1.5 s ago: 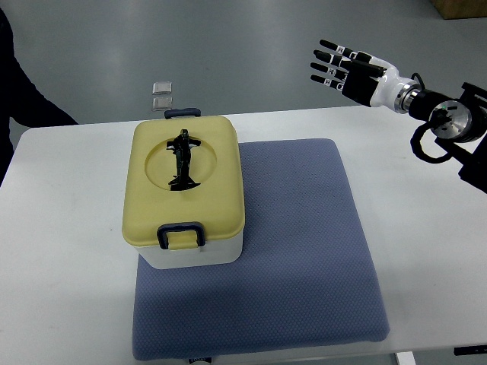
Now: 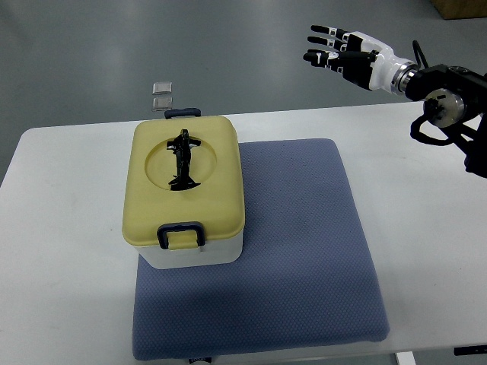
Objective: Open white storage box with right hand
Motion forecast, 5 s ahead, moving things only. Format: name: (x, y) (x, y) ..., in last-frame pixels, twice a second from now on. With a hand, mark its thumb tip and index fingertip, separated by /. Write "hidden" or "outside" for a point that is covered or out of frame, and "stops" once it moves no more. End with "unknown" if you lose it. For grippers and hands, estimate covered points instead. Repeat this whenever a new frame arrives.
yellow box lid with black handle: (184, 180) (184, 180) (184, 180) (184, 180) (184, 180) (184, 180) (184, 180) (182, 178) (177, 172) (227, 110) (311, 107)
white and black robot hand: (306, 56)/(311, 28) (275, 83)/(255, 54) (244, 111)/(200, 80) (213, 138)/(144, 107) (210, 152)/(139, 135) (210, 158)/(142, 146) (202, 158)/(155, 152) (192, 152)/(164, 154) (186, 136)/(164, 140) (246, 68)/(221, 70) (328, 71)/(306, 71)

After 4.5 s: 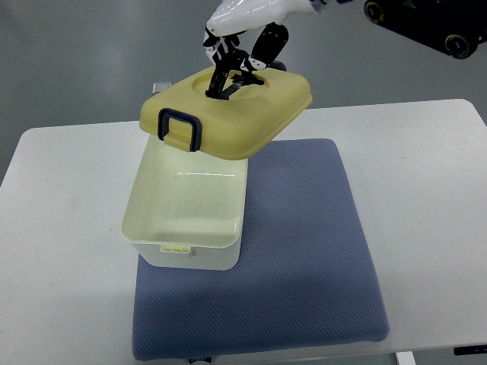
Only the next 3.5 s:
yellow box lid with black handle: (227, 110) (310, 107) (322, 136) (316, 173) (309, 185) stops
white and black robot hand: (246, 68)/(221, 70) (328, 71)/(306, 71) (337, 104)/(317, 104) (327, 145)/(309, 146) (330, 157)/(280, 137) (330, 134)/(283, 111) (328, 102)/(294, 79) (327, 70)/(306, 48)

